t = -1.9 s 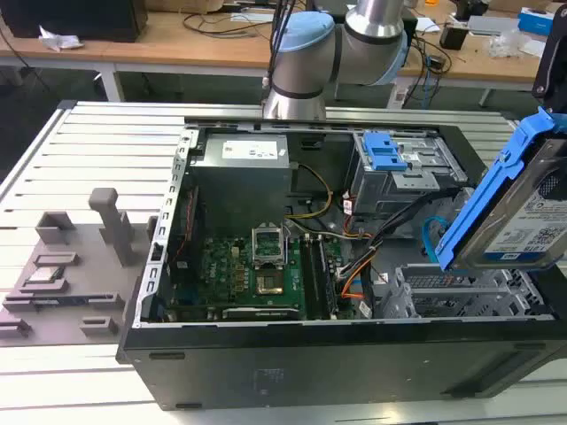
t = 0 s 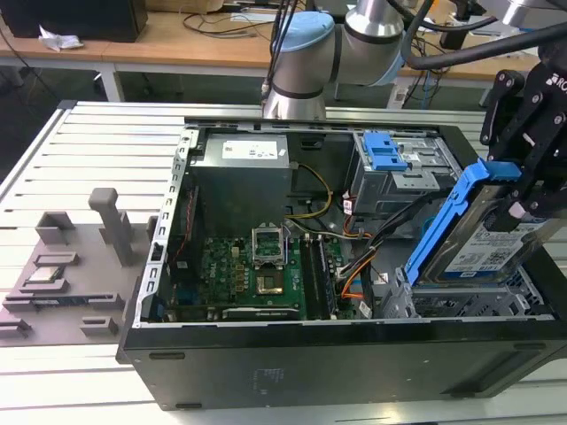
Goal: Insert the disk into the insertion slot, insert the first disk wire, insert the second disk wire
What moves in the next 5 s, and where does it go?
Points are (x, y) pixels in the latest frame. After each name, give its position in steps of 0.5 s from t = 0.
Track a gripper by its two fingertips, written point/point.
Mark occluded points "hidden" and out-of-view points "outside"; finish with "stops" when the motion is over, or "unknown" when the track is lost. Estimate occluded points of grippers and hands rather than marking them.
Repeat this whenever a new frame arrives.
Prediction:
hard disk in blue caddy: (494, 227) (489, 233) (484, 239) (479, 245) (469, 259) (458, 272) (448, 285) (444, 290) stops
black two-finger gripper: (483, 209)/(494, 226) (478, 216)/(489, 233) (473, 223)/(484, 239) (469, 230)/(479, 246) (462, 232)/(478, 250) (455, 233)/(476, 253) (448, 234)/(475, 257) (450, 236)/(470, 255) (460, 242)/(464, 247) stops

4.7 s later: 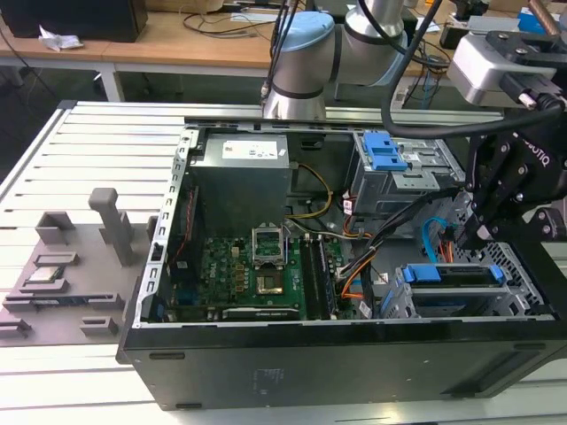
black two-finger gripper: (460, 242)/(464, 247) (460, 236)/(465, 242) (461, 231)/(465, 237) (461, 226)/(465, 232) (461, 221)/(466, 227) (461, 222)/(466, 228) (461, 227)/(466, 233) (461, 232)/(466, 238) (461, 237)/(466, 243) (462, 243)/(467, 249) (463, 248)/(469, 254)

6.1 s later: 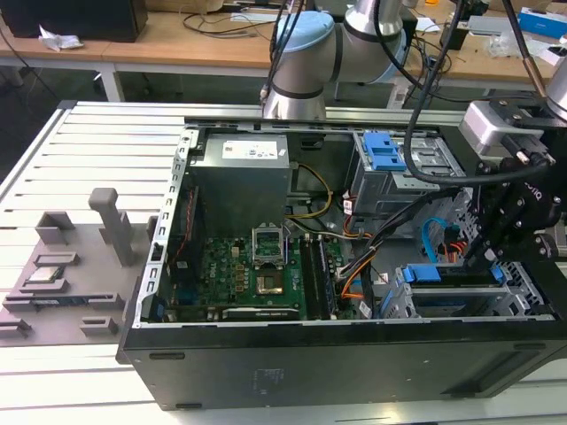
black two-finger gripper: (466, 260)/(471, 267) (466, 263)/(471, 269) (466, 264)/(471, 270) (466, 264)/(471, 270) (467, 264)/(473, 270) (474, 250)/(480, 256) (480, 240)/(486, 246) (485, 232)/(491, 238) (484, 229)/(491, 239) (481, 223)/(493, 240) (468, 222)/(479, 239)

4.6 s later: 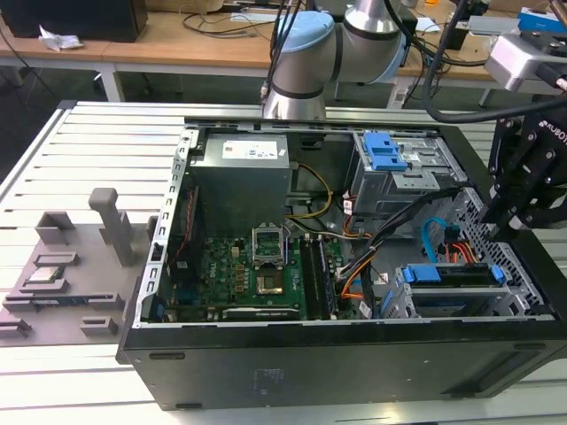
blue SATA data cable: (435, 233) (435, 233) (435, 233) (435, 233) (434, 232) (435, 234) (436, 237) (437, 241) (439, 243) stops
black two-finger gripper: (481, 221)/(493, 240) (465, 222)/(476, 238) (449, 222)/(458, 237) (439, 223)/(449, 238) (440, 227)/(446, 237) (441, 233)/(446, 240) (442, 243)/(447, 250) (444, 250)/(450, 257) (447, 257)/(453, 263) (449, 262)/(454, 268) (449, 265)/(454, 272)

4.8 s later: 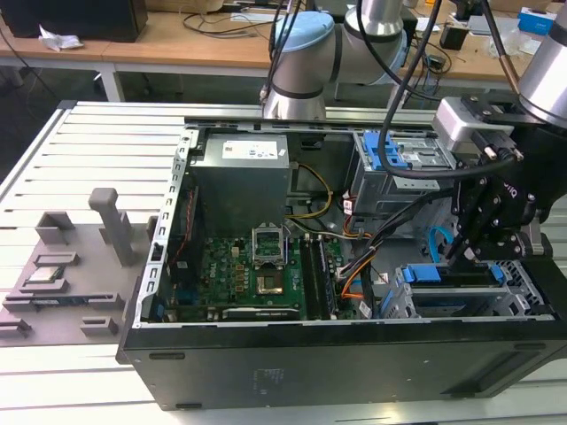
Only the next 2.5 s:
black two-finger gripper: (449, 265)/(455, 271) (448, 266)/(453, 272) (447, 268)/(452, 274) (448, 264)/(454, 271) (451, 256)/(458, 264) (455, 238)/(463, 247)

